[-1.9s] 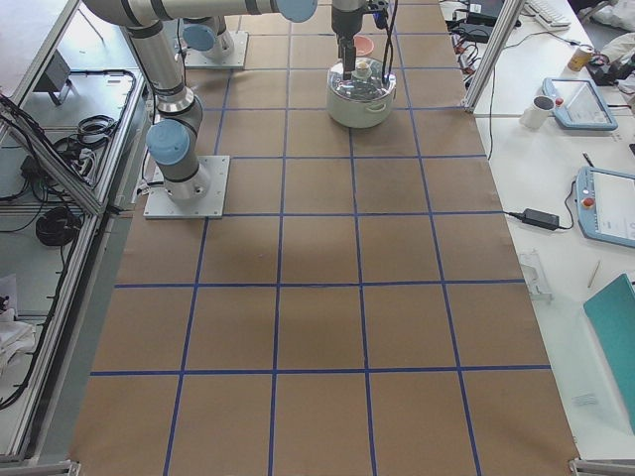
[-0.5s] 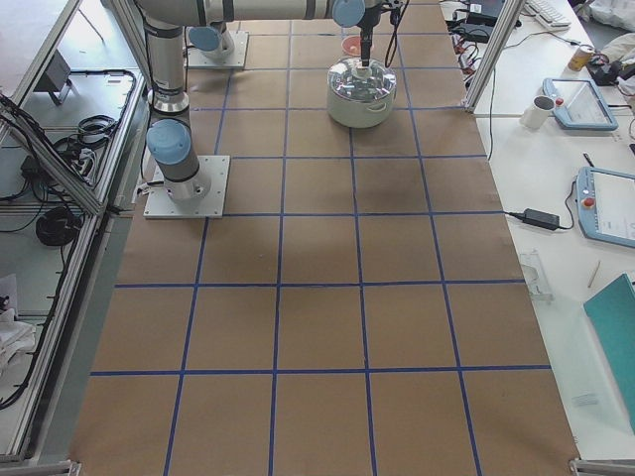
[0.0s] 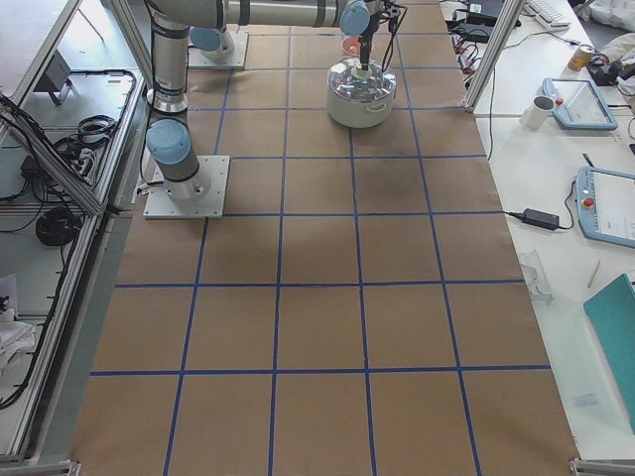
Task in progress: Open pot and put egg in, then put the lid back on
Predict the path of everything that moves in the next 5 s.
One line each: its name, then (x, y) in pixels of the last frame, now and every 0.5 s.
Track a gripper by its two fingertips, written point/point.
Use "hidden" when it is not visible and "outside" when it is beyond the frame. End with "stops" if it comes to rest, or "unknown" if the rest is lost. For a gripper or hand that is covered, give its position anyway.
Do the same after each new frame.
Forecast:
glass pot lid: (361, 78) (361, 78) (361, 78) (361, 77) (361, 74) (361, 84) (361, 99) (360, 113) (359, 116) stops
robot's left gripper: (360, 28)/(360, 41) (357, 35)/(357, 48) (356, 39)/(356, 52) (355, 42)/(355, 54) (355, 44)/(355, 55) (354, 45)/(354, 55) (354, 47)/(354, 56) (356, 37)/(356, 45) (355, 24)/(356, 33) (357, 48)/(359, 57) (362, 78)/(364, 87)
robot's right gripper: (368, 52)/(365, 70) (363, 61)/(360, 78) (363, 63)/(360, 79) (363, 66)/(361, 76) (362, 64)/(361, 73) (364, 56)/(362, 66) (366, 72)/(367, 83) (363, 95)/(365, 107) (360, 99)/(362, 110) stops

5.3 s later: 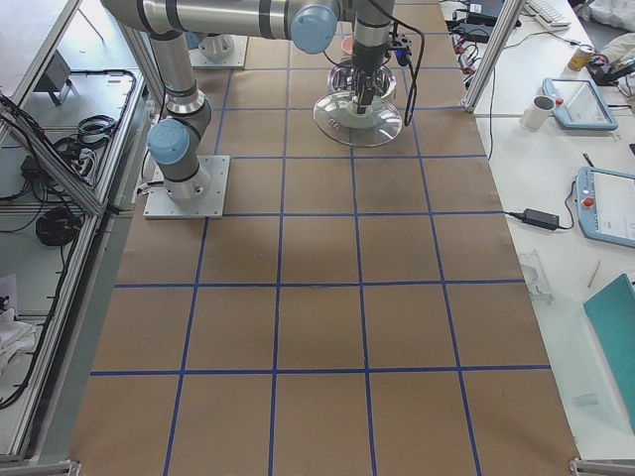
glass pot lid: (357, 119) (357, 117) (359, 105) (361, 88) (365, 76) stops
robot's left gripper: (362, 83)/(364, 93) (361, 81)/(363, 95) (356, 61)/(358, 76) (335, 13)/(338, 27) outside outside stops
robot's right gripper: (358, 101)/(361, 112) (358, 99)/(361, 111) (359, 96)/(360, 107) (361, 75)/(361, 85) (366, 59)/(366, 69) (366, 57)/(365, 66) (362, 57)/(360, 67) stops

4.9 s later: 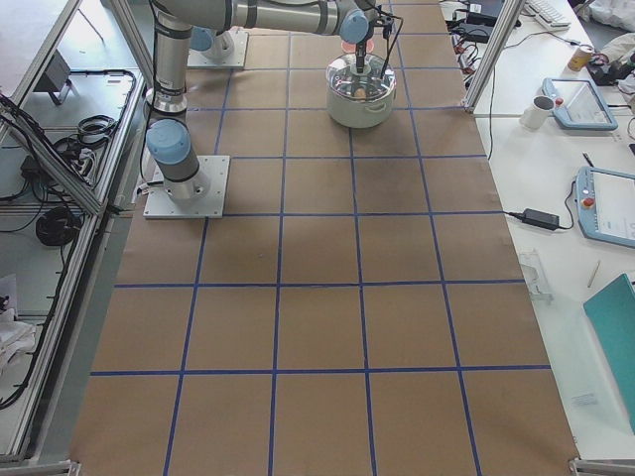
robot's right gripper: (361, 62)/(360, 71) (360, 64)/(359, 73) (359, 65)/(359, 74) (361, 64)/(361, 74) (362, 63)/(362, 73) (364, 62)/(364, 72) (364, 62)/(364, 72) (364, 63)/(364, 73) (365, 60)/(364, 73) (372, 60)/(374, 79) (369, 69)/(371, 89)

